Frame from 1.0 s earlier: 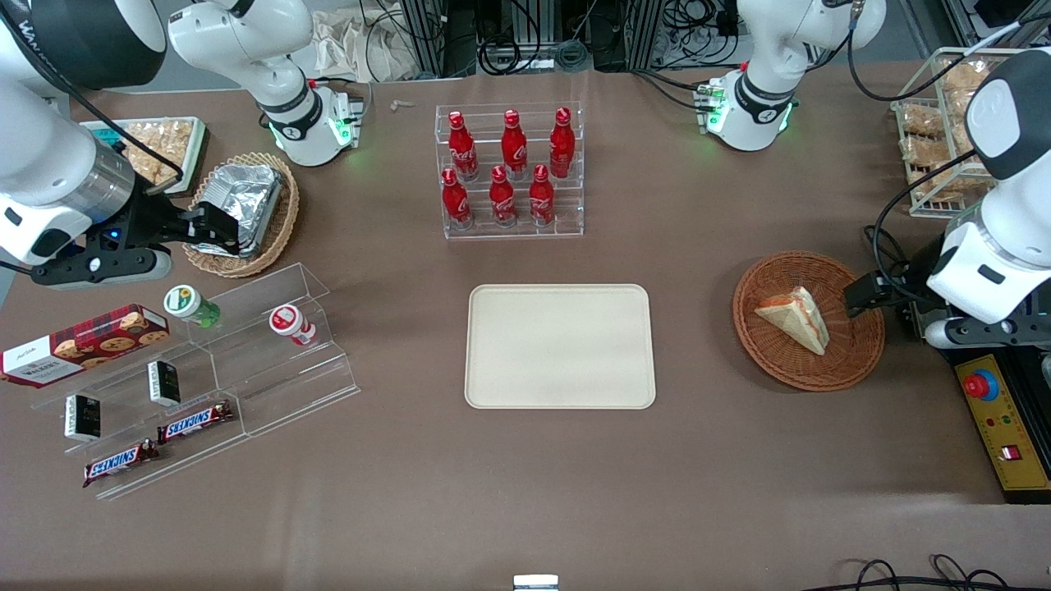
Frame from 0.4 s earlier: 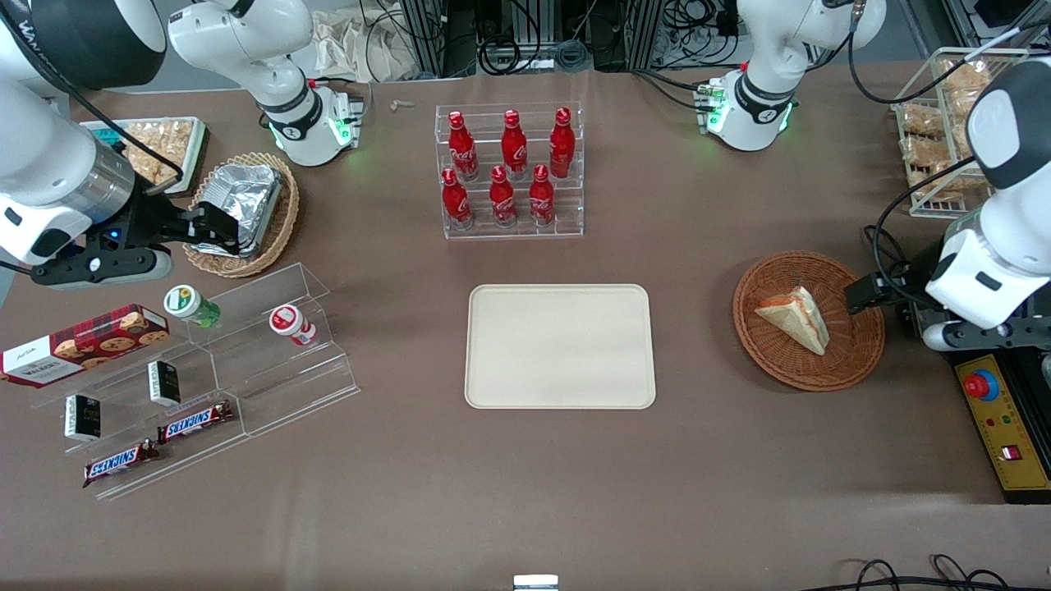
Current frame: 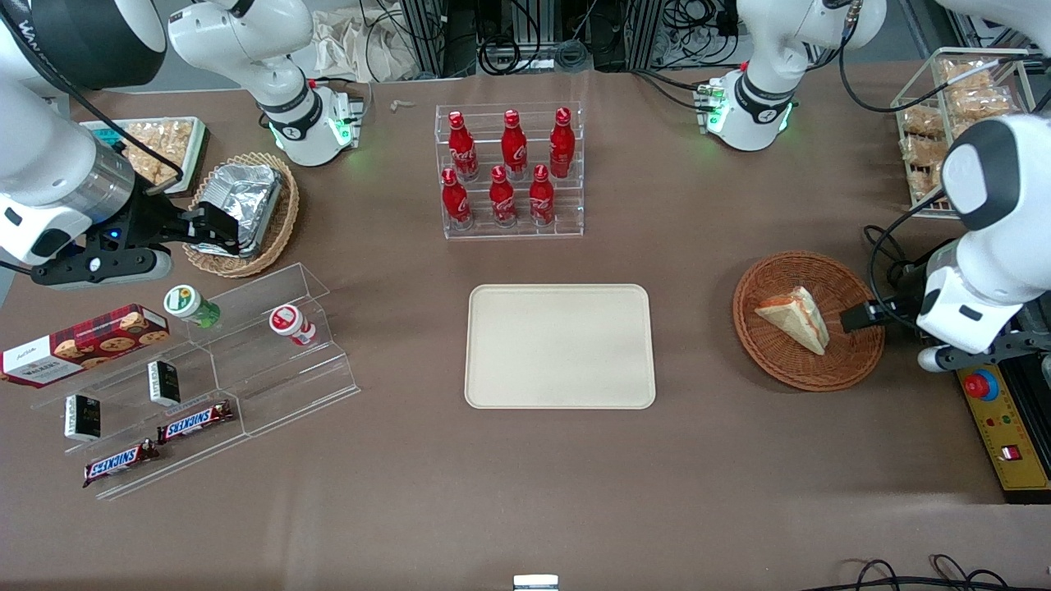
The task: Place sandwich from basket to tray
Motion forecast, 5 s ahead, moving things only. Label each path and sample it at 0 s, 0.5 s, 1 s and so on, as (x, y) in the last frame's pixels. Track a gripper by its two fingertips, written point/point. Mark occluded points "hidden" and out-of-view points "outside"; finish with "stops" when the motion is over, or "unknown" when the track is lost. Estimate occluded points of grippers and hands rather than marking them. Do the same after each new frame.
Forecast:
triangular sandwich: (796, 318) (796, 318) (796, 318) (796, 318) (796, 318) (796, 318) (796, 319) (788, 321) (821, 312) (858, 302) (805, 315)
gripper: (846, 330)/(900, 318) (811, 348)/(848, 322) (783, 342)/(815, 314) (783, 335)/(814, 307) (799, 333)/(830, 306) (786, 332)/(814, 305) (782, 332)/(806, 308) (780, 325)/(790, 316) (806, 309)/(815, 304) (887, 286)/(900, 284) (769, 298)/(783, 300)

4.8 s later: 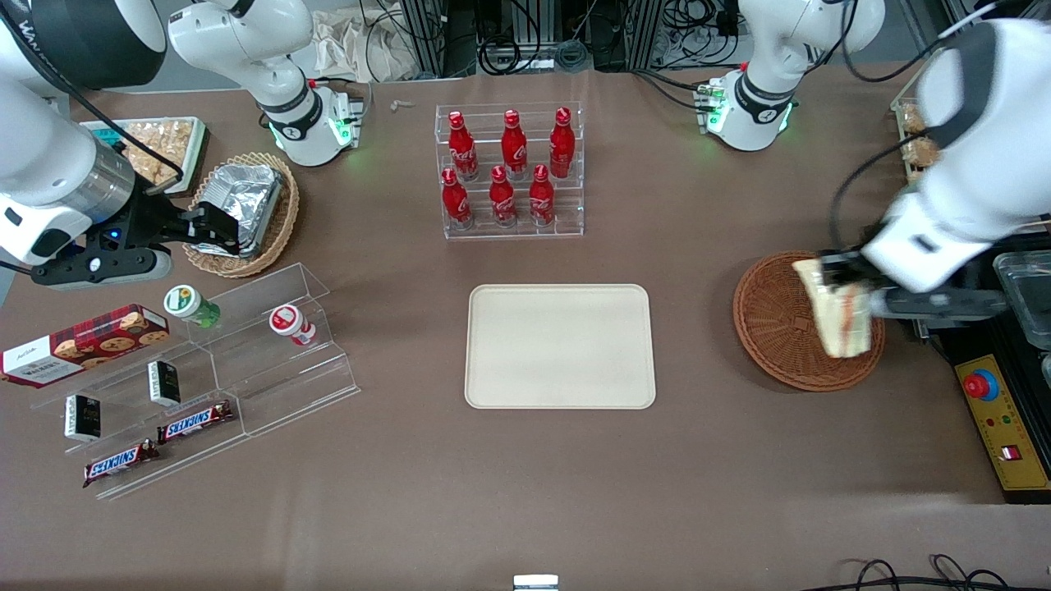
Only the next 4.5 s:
triangular sandwich: (838, 307) (751, 328) (664, 350) (625, 360) stops
gripper: (828, 291)/(842, 291) (702, 312)/(714, 314) (633, 339)/(644, 341) (619, 346)/(628, 349) (619, 350)/(627, 352) (609, 352)/(636, 359) (606, 352)/(649, 362) (626, 367)/(672, 375) (712, 393)/(765, 396) (828, 374)/(889, 371)

